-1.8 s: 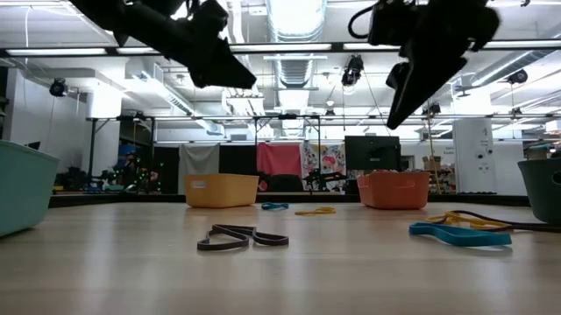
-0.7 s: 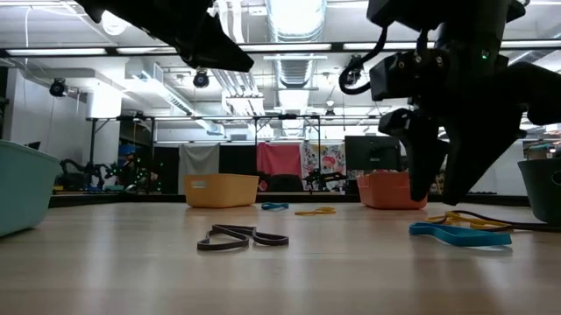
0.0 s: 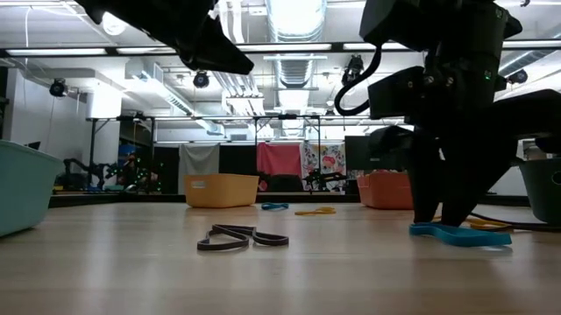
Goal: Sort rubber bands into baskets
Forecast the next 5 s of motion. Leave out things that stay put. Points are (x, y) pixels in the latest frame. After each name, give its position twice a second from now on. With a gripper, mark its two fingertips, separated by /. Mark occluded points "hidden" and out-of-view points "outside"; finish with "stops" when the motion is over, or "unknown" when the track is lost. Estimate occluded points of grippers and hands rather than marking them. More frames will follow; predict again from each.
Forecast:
black rubber band: (496, 221) (494, 221) (441, 202) (456, 154) (472, 106) (487, 58) (538, 77) hidden hidden hidden hidden
robot's left gripper: (249, 70)/(251, 67) (251, 80)/(254, 77) stops
robot's right gripper: (441, 239)/(422, 234) (418, 226)/(418, 226) (373, 158)/(373, 158) (353, 61)/(353, 61) (412, 8)/(412, 8) (490, 29)/(490, 29) (550, 34)/(550, 34) outside outside outside outside

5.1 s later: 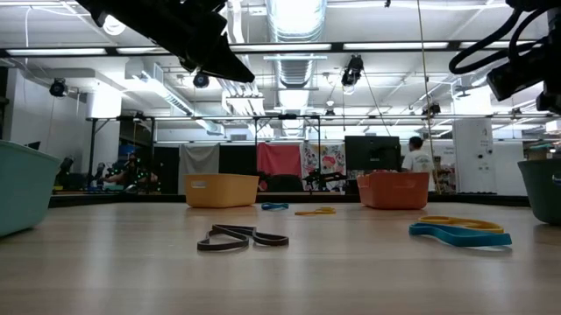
yellow rubber band: (316, 211) (316, 211) (316, 211) (316, 211) (316, 211) (316, 211) (316, 211) (316, 211) (316, 211) (313, 211) (303, 182)
robot's left gripper: (247, 79)/(252, 78) (247, 79)/(252, 78) (249, 83)/(251, 82) (249, 89)/(248, 87) (244, 96)/(243, 92) (272, 115)/(273, 112) (282, 167)/(286, 169) (302, 195)/(309, 198) (316, 212)/(323, 216) (316, 212)/(316, 212) (307, 148)/(307, 148)
robot's right gripper: outside outside (482, 113)/(478, 116) (391, 90)/(390, 92) (331, 75)/(332, 76) (337, 107)/(338, 108) (356, 84)/(357, 86) (359, 85)/(361, 90) (360, 86)/(362, 92) (362, 91)/(364, 95) (364, 93)/(366, 97)

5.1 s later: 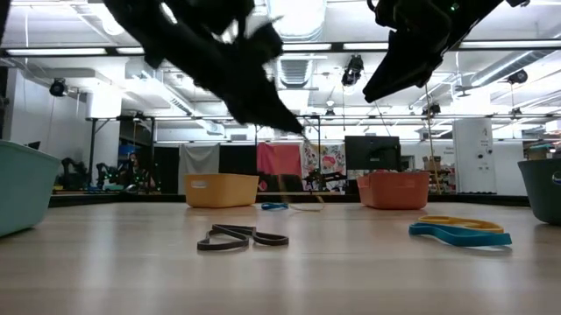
yellow rubber band: (301, 175) (241, 96) (210, 205) (203, 227) (203, 227) (203, 227) (203, 227) (195, 224) (203, 195) (178, 138) (106, 91)
robot's left gripper: (301, 130)/(301, 130) (249, 5)/(249, 5) outside (202, 76)/(202, 76) (203, 172)/(197, 169) (207, 210)/(199, 211) (205, 236)/(200, 241) (197, 229)/(197, 229) (208, 165)/(208, 165) (189, 89)/(189, 89) outside
robot's right gripper: (365, 94)/(366, 98) (365, 95)/(367, 99) (370, 104)/(371, 107) (371, 106)/(372, 109) (372, 106)/(373, 109) (372, 106)/(373, 109) (374, 107)/(374, 110) stops

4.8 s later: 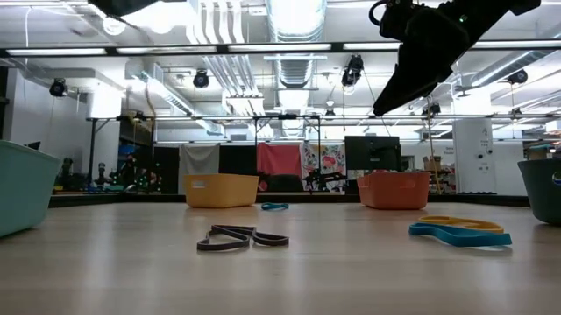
yellow rubber band: (131, 77) (68, 113) (18, 142) hidden hidden hidden hidden hidden hidden hidden hidden
robot's left gripper: (112, 15)/(112, 15) outside outside outside outside outside outside outside (167, 77)/(152, 75) (197, 33)/(183, 26) (192, 43)/(190, 43)
robot's right gripper: (375, 109)/(375, 112) (380, 118)/(380, 120) (379, 118)/(379, 121) (378, 117)/(378, 120) (378, 117)/(378, 120) (378, 117)/(378, 120) (378, 117)/(378, 120) (378, 117)/(378, 121) (362, 95)/(364, 102) (335, 104)/(338, 107) (291, 125)/(296, 124)

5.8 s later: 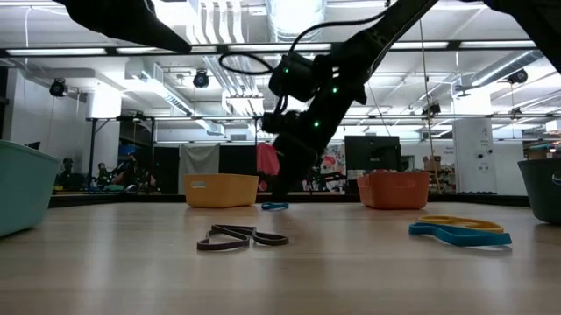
blue rubber band: (274, 207) (277, 203) (279, 194) (267, 113) (256, 82) (253, 77) (242, 74) (225, 118) (221, 147) (223, 166) hidden
robot's left gripper: (190, 50)/(189, 49) (191, 48)/(190, 47) (192, 48)/(189, 47) (212, 47)/(205, 43) (247, 49)/(243, 46) (253, 54)/(252, 53) (252, 59)/(252, 59) (230, 119)/(230, 119) (222, 154)/(222, 154) (230, 163)/(230, 163) (230, 176)/(230, 176)
robot's right gripper: (274, 197)/(278, 194) (270, 212)/(273, 210) (270, 192)/(270, 192) (263, 93)/(263, 94) (254, 52)/(254, 52) (252, 48)/(252, 48) (256, 43)/(252, 52) (283, 73)/(287, 85) (297, 95)/(303, 107) (302, 100)/(308, 112) (303, 103)/(309, 115)

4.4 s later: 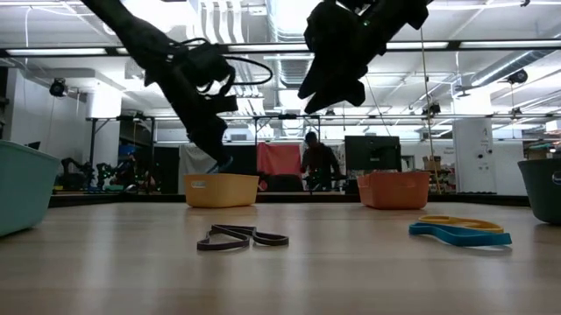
blue rubber band: (460, 234) (460, 234) (460, 234) (460, 234) (460, 234) (460, 234) (460, 234) (460, 234) (459, 233) (437, 220) (397, 198)
robot's left gripper: (227, 165)/(227, 165) (232, 169)/(232, 169) (223, 177)/(224, 178) (233, 122)/(235, 122) (233, 80)/(234, 78) (222, 67)/(220, 63) (219, 62)/(216, 57) (218, 66)/(215, 62) (220, 67)/(219, 64) (221, 68)/(221, 67) (226, 73)/(226, 70)
robot's right gripper: (300, 98)/(306, 110) (302, 100)/(308, 112) (313, 119)/(319, 129) (371, 137)/(375, 146) (412, 131)/(408, 142) (396, 129)/(384, 139) (409, 132)/(389, 143) (429, 199)/(406, 201) (430, 236)/(405, 231) (412, 240)/(410, 239) (361, 156)/(361, 156)

